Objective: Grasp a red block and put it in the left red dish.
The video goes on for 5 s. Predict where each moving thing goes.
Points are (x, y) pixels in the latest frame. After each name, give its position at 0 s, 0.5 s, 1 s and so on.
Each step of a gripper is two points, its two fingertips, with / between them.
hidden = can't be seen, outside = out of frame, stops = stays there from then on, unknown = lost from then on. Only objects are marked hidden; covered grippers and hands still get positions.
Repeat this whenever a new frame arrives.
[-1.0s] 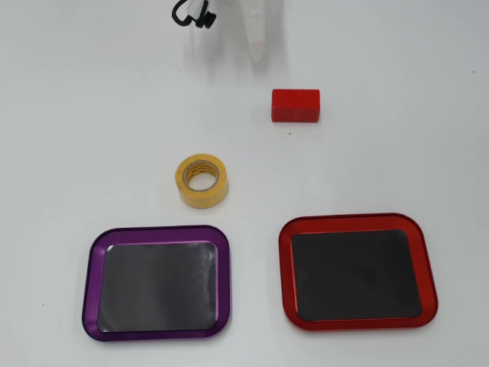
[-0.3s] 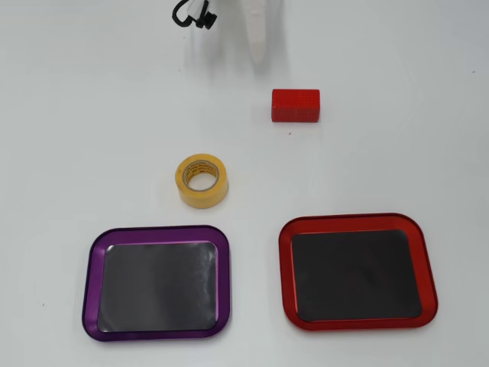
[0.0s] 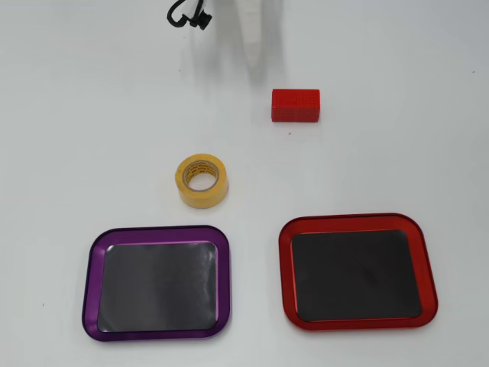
red block: (296, 106) (296, 106) (296, 106) (296, 106) (296, 106) (309, 94) (326, 81) (357, 110) (376, 172) (381, 236) (386, 265)
gripper: (244, 67)/(244, 67) (252, 40)/(254, 45) (301, 46)/(317, 77) (285, 80)/(293, 110) (288, 81)/(297, 111) (283, 92)/(289, 117) (305, 99)/(308, 104) (357, 98)/(364, 95) (375, 231)/(382, 233) (367, 246)/(375, 250) (374, 231)/(404, 247)

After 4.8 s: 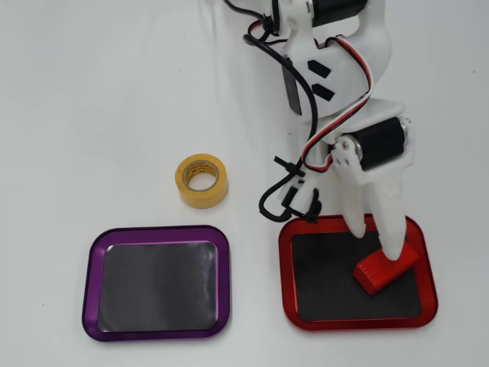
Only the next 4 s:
gripper: (364, 239)/(387, 251) (379, 156)/(421, 174) (340, 26)/(377, 40) outside outside (226, 49)/(230, 60) (246, 59)/(249, 69) (242, 55)/(242, 55) (242, 55)/(242, 55)

